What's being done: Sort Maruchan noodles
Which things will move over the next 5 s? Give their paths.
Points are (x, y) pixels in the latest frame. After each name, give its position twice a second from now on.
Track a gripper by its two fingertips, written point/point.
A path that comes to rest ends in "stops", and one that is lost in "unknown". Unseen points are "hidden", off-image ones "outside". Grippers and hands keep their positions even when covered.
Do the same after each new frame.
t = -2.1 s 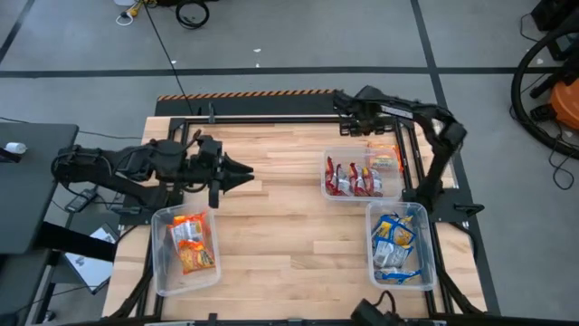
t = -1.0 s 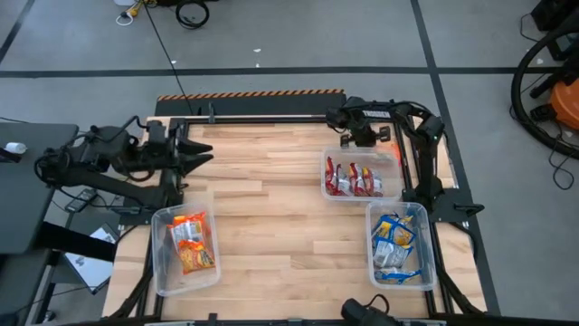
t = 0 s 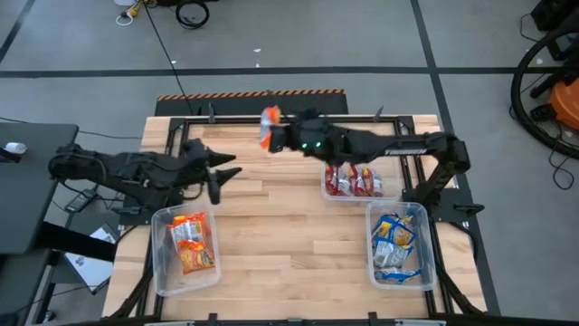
orange noodle packet: (270, 128) (262, 126) (259, 124) (261, 121) (248, 169) (193, 244) (188, 259) (190, 266) (189, 279) (188, 283) (186, 286)
clear plastic bin: (185, 248) (185, 248) (185, 248) (185, 248) (185, 248) (185, 248) (185, 248) (185, 248) (183, 254) (181, 257) (181, 259)
robot's left gripper: (236, 157)/(241, 167) (246, 137)/(259, 153) (246, 122)/(260, 135) (254, 126)/(257, 131) (239, 163)/(240, 168) (188, 235)/(186, 239) (178, 256)/(177, 261) (187, 265)/(185, 270) (166, 287)/(160, 298) (166, 282)/(159, 292) (186, 285)/(180, 296)
robot's right gripper: (273, 123)/(273, 123) (262, 127)/(263, 127) (259, 124)/(259, 124) (259, 126)/(260, 126) (271, 115)/(279, 109) (277, 153)/(286, 143) (265, 196)/(274, 186) (263, 208)/(272, 198) (261, 202)/(271, 191) (258, 193)/(268, 182) (265, 195)/(275, 184)

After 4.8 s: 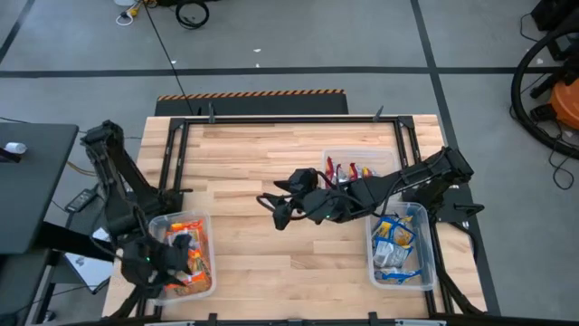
robot's left gripper: (189, 277)/(184, 287) (166, 298)/(159, 308) (192, 278)/(186, 288) (242, 220)/(239, 229) (244, 187)/(244, 187) (228, 163)/(228, 163) (222, 166)/(222, 167) (215, 178)/(214, 179) (201, 172)/(201, 173) (214, 177)/(214, 178) (220, 181)/(220, 182)
robot's right gripper: (264, 194)/(274, 183) (265, 195)/(275, 185) (264, 205)/(272, 192) (271, 199)/(273, 193) (291, 198)/(291, 197) (316, 195)/(316, 193) (315, 199)/(315, 197) (323, 195)/(323, 192) (354, 183)/(354, 181) (372, 184)/(372, 182) (368, 189)/(367, 187)

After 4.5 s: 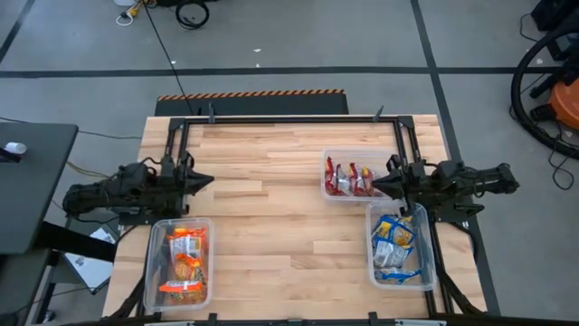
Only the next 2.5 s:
robot's left gripper: (214, 177)/(214, 178) (220, 181)/(220, 182) (223, 185)/(223, 186) stops
robot's right gripper: (372, 184)/(372, 182) (368, 189)/(367, 187) (363, 175)/(363, 173) (358, 173)/(358, 172) stops

